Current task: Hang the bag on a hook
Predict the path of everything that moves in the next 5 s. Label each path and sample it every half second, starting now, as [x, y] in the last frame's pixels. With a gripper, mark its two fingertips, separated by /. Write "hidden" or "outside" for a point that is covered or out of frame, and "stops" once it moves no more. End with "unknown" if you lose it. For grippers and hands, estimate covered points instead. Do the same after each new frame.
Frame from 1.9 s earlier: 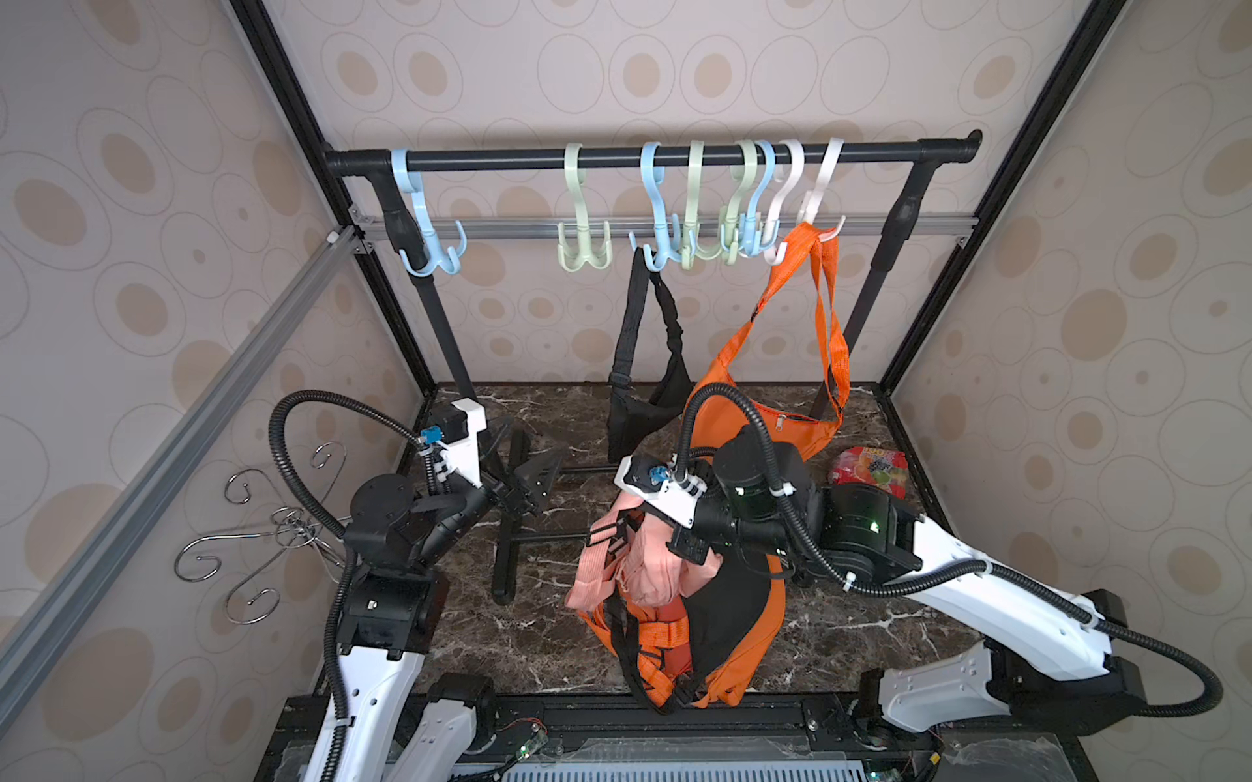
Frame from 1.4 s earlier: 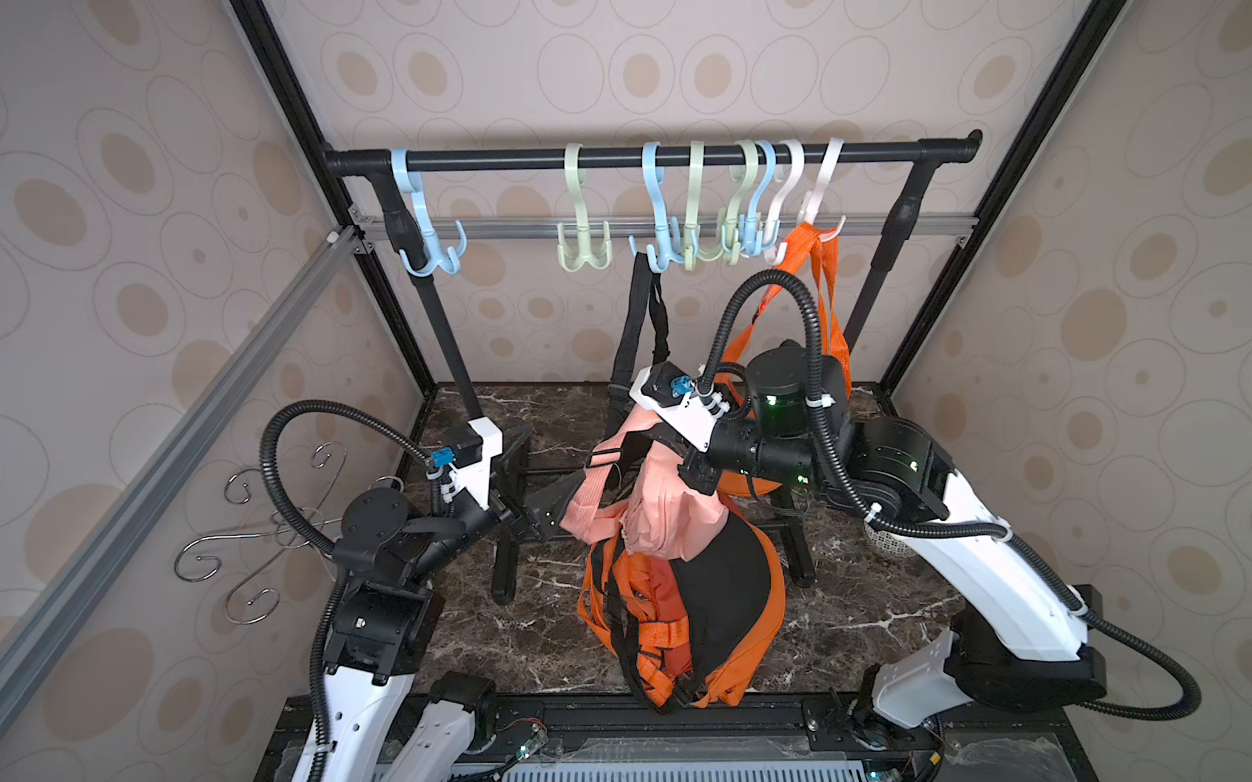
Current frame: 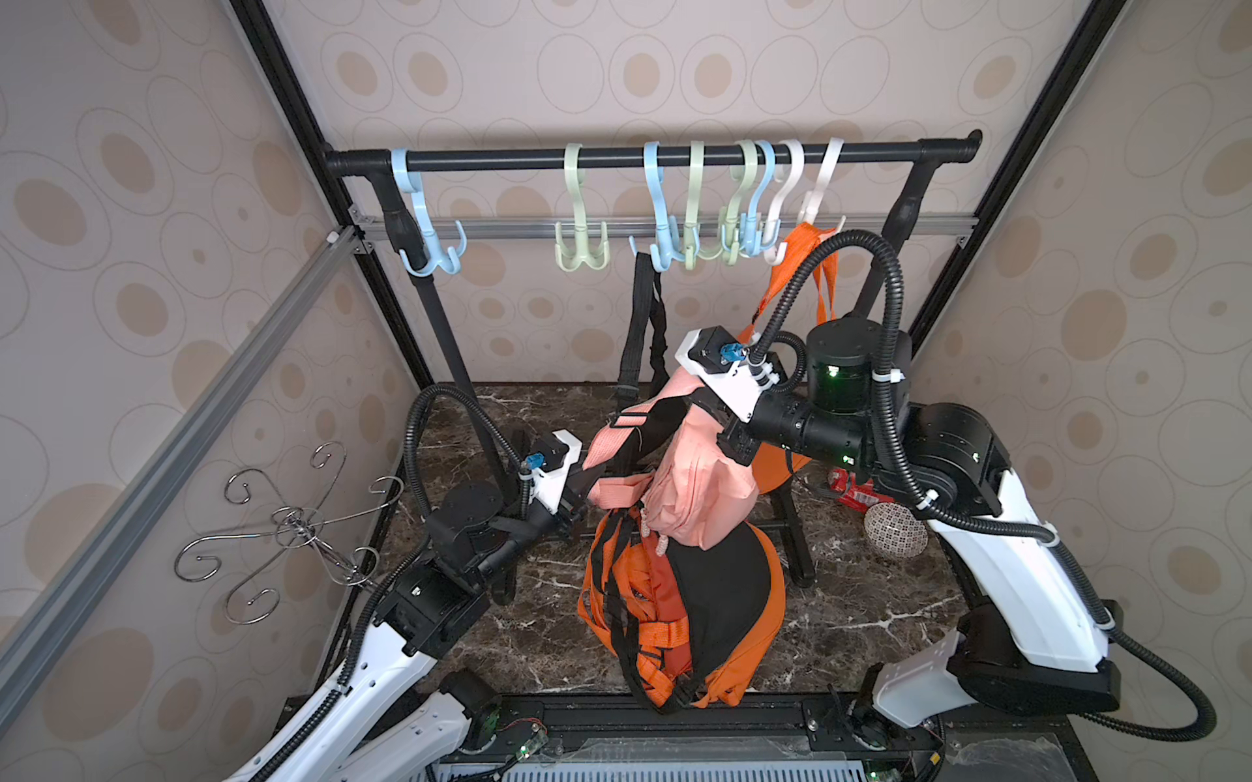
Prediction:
pink sling bag: [681, 467] [635, 485] [604, 442] [596, 424] [595, 420] [597, 421] [604, 421] [616, 412] [639, 398] [640, 395] [611, 413]
left gripper: [597, 459]/[610, 463] [560, 368]/[570, 373] [557, 271]/[567, 276] [566, 246]/[575, 252] [579, 258]/[589, 266] [580, 260]/[590, 268] [560, 273]/[570, 280] [546, 283]/[556, 289] stops
right gripper: [667, 399]/[665, 409] [651, 441]/[650, 451] [622, 422]/[621, 431] [604, 402]/[602, 410] [597, 395]/[595, 403] [601, 403]/[599, 411] [616, 399]/[614, 407] [639, 365]/[637, 373] [667, 331]/[665, 339] [675, 317]/[673, 325] [634, 317]/[629, 326]

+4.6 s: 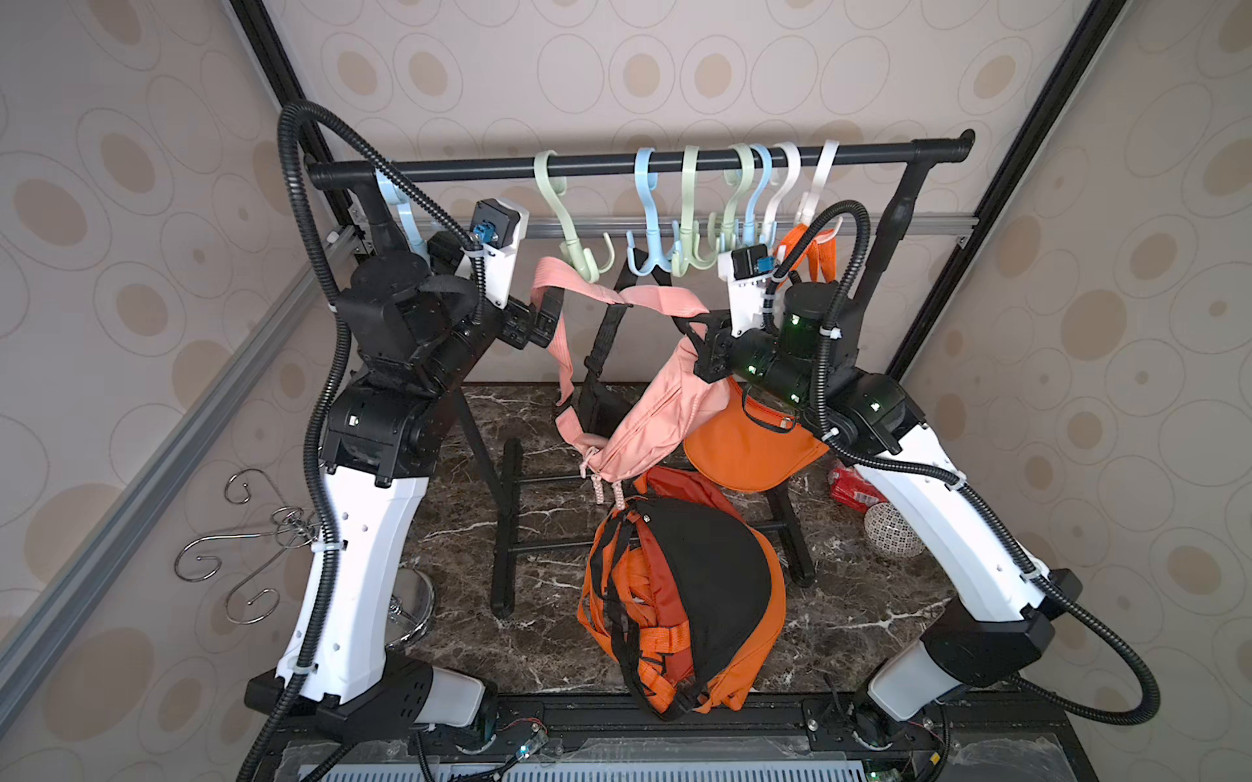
pink sling bag: [640, 395] [604, 417] [574, 427] [601, 425] [596, 421] [595, 417] [597, 414] [603, 413] [591, 414] [585, 413] [558, 411]
pale green plastic hook: [569, 225] [573, 224] [574, 223] [573, 223] [565, 217] [557, 213] [549, 212] [548, 215] [542, 215] [524, 214] [508, 212]
left gripper: [550, 283]/[561, 289] [551, 281]/[565, 288] [552, 280]/[567, 287] [552, 280]/[567, 286] [561, 270]/[577, 273] [561, 259]/[577, 261] [560, 249]/[576, 251] [563, 242]/[579, 244] [561, 233]/[579, 237] [515, 213]/[561, 230] [489, 202]/[545, 220]
right gripper: [675, 315]/[673, 323] [624, 317]/[618, 326] [580, 313]/[568, 323] [583, 289]/[572, 297] [591, 265]/[581, 273] [589, 255]/[580, 263] [588, 244]/[579, 255] [599, 221]/[585, 240] [597, 223]/[581, 240] [588, 227]/[566, 246] [572, 279]/[547, 300]

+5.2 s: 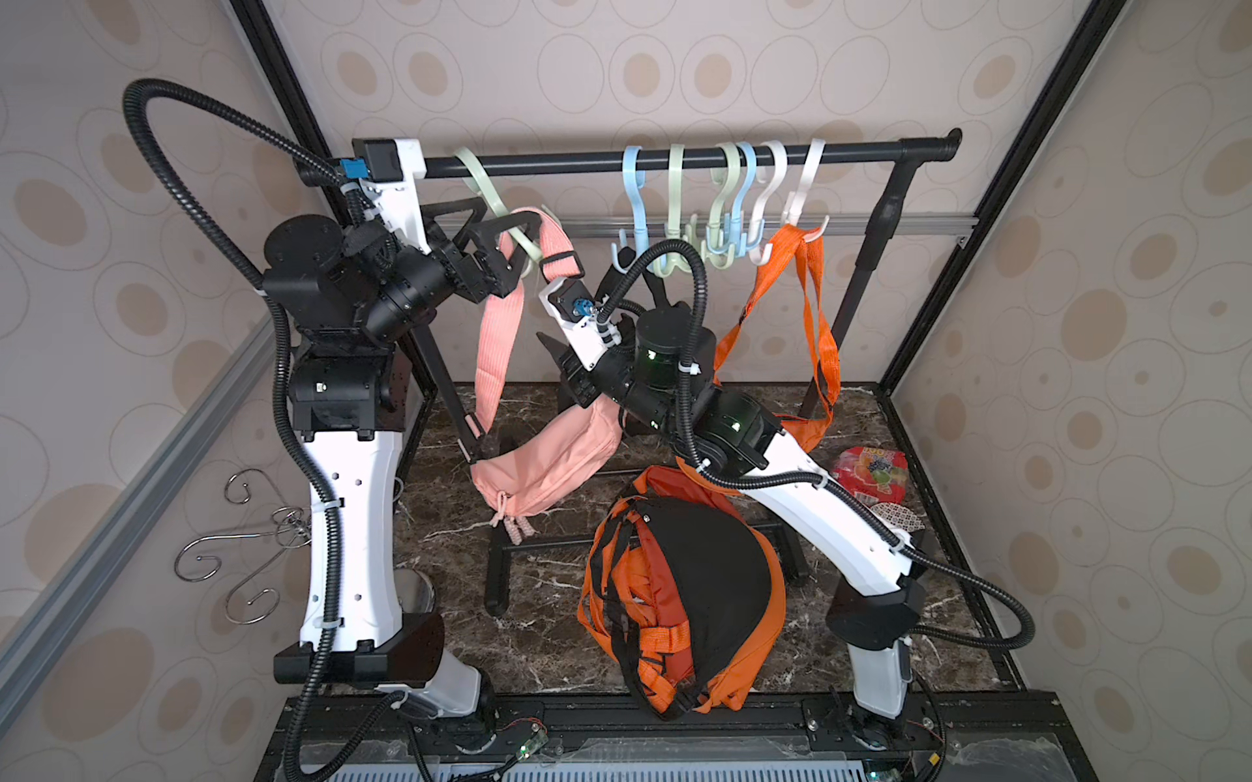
pink sling bag: [542, 411] [587, 405] [572, 411] [571, 416] [568, 415] [572, 416] [568, 415] stops
right gripper: [563, 313]/[538, 334] [604, 319]/[587, 328] [562, 297]/[544, 308] [541, 282]/[523, 294] [546, 267]/[528, 283] [546, 253]/[530, 269] [547, 246]/[530, 264] [543, 246]/[527, 265] [531, 253]/[516, 271] [537, 250]/[521, 267] [541, 247]/[526, 264]

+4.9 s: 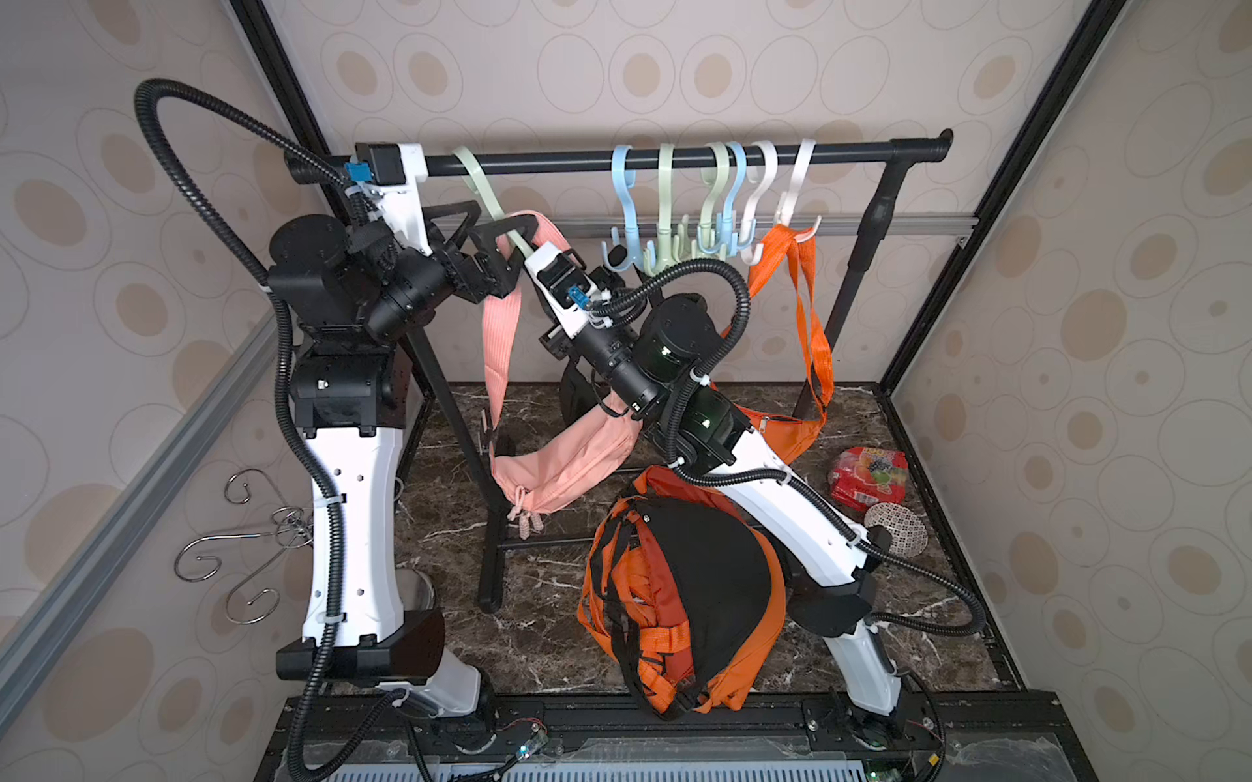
pale green plastic hook: [501, 213] [514, 207] [520, 207] [525, 213] [526, 215] [526, 215] [526, 215] [528, 215] [532, 215] [537, 216] [544, 216]
left gripper: [479, 201]/[536, 219] [466, 193]/[518, 206] [478, 201]/[518, 213] [467, 213]/[509, 224] [444, 227]/[505, 246] [467, 227]/[532, 245] [469, 235]/[540, 250] [476, 233]/[548, 252] [475, 227]/[548, 244] [480, 254]/[550, 270] [481, 281]/[550, 298]
right gripper: [540, 248]/[524, 266] [545, 240]/[532, 254] [549, 239]/[537, 252] [548, 246]/[536, 260] [550, 248]/[538, 262] [551, 250]/[540, 264] [552, 252]/[542, 266] [553, 254]/[544, 268] [556, 254]/[544, 268] [558, 257]/[546, 269] [559, 269]/[543, 281]

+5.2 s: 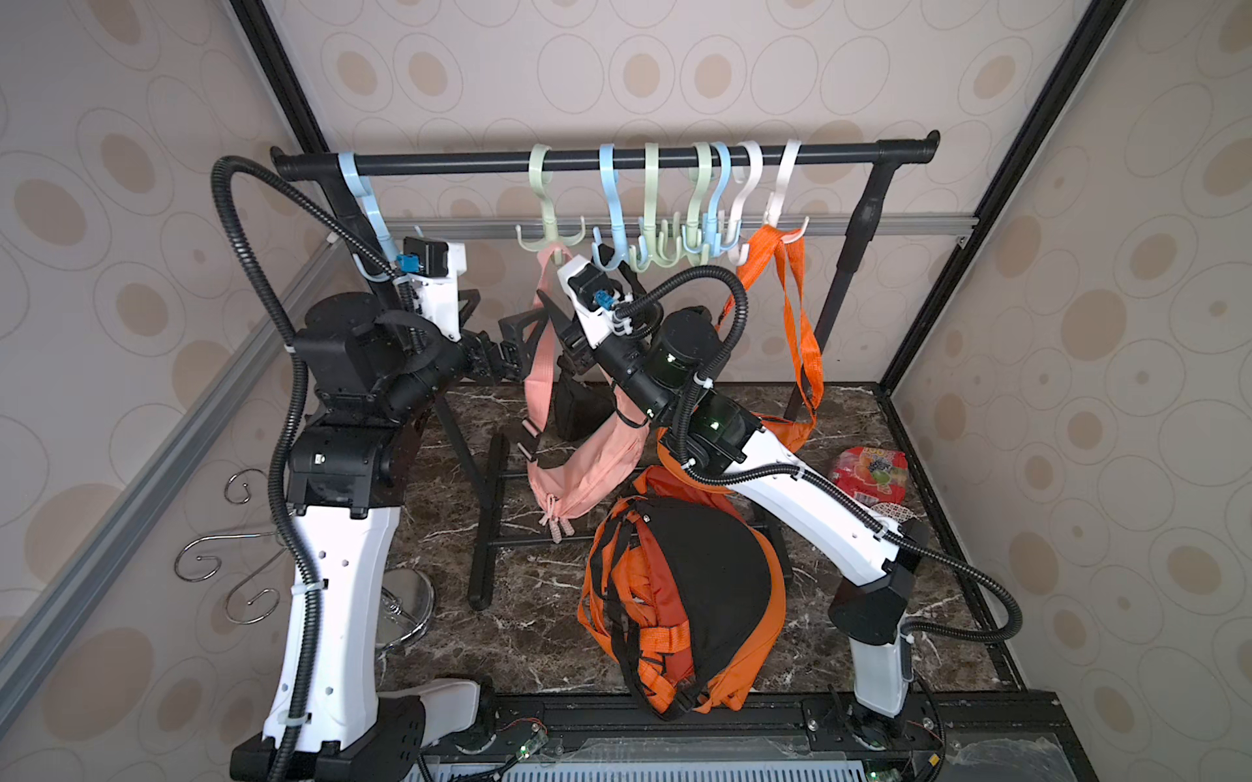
black sling bag: [702, 592] [702, 592] [702, 592] [702, 592] [702, 592] [696, 580] [712, 533] [684, 568] [731, 525] [730, 575] [671, 534]
left gripper: [479, 291]/[548, 311] [467, 325]/[538, 344] [518, 454]/[573, 467] [526, 506]/[562, 528] [521, 514]/[558, 533] [524, 500]/[564, 517] [532, 475]/[581, 506] [628, 477]/[669, 505] [685, 454]/[716, 478] [698, 457]/[706, 463] [625, 402]/[634, 410]
right gripper: [558, 280]/[538, 291] [575, 346]/[552, 364] [636, 508]/[614, 524] [652, 629]/[638, 642] [627, 675]/[630, 689] [613, 626]/[617, 640] [678, 485]/[678, 495] [695, 430]/[695, 439] [720, 420]/[720, 430] [780, 420]/[780, 430] [745, 391]/[744, 401]

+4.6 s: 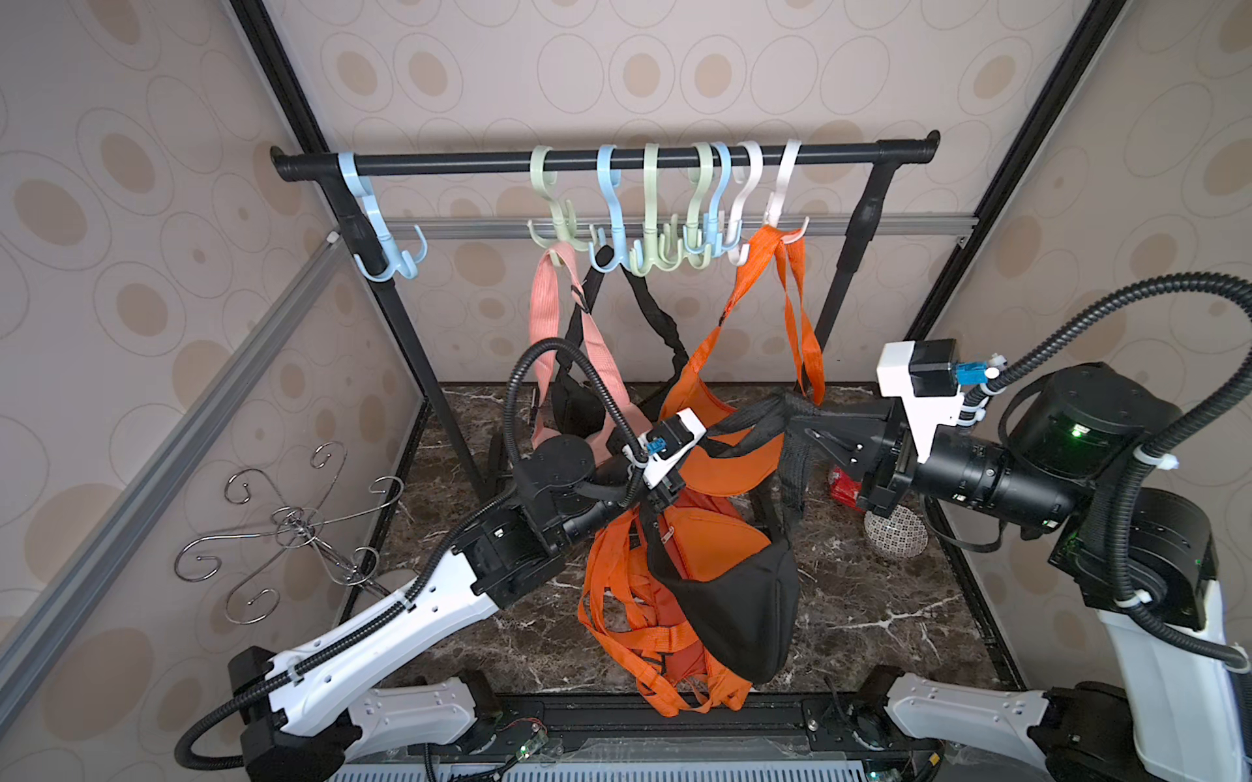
black sling bag: [738, 571] [654, 525] [585, 473] [570, 429] [543, 434] [515, 440] [492, 440] [476, 431] [466, 421] [468, 407] [469, 399]
left gripper: [689, 452]/[696, 459] [609, 390]/[618, 398] [540, 326]/[551, 334] [519, 283]/[531, 291] [507, 283]/[519, 291] [495, 283]/[506, 291] [476, 280]/[488, 287] [449, 270]/[460, 278] [432, 258]/[443, 265] [430, 242]/[441, 250] [428, 233]/[440, 240]
right gripper: [788, 414]/[788, 424] [734, 385]/[733, 395] [673, 359]/[669, 373] [606, 345]/[594, 373] [575, 327]/[558, 362] [545, 310]/[522, 351] [541, 317]/[514, 363] [577, 361]/[547, 410] [588, 394]/[556, 443] [560, 410]/[526, 457] [544, 420]/[509, 465]

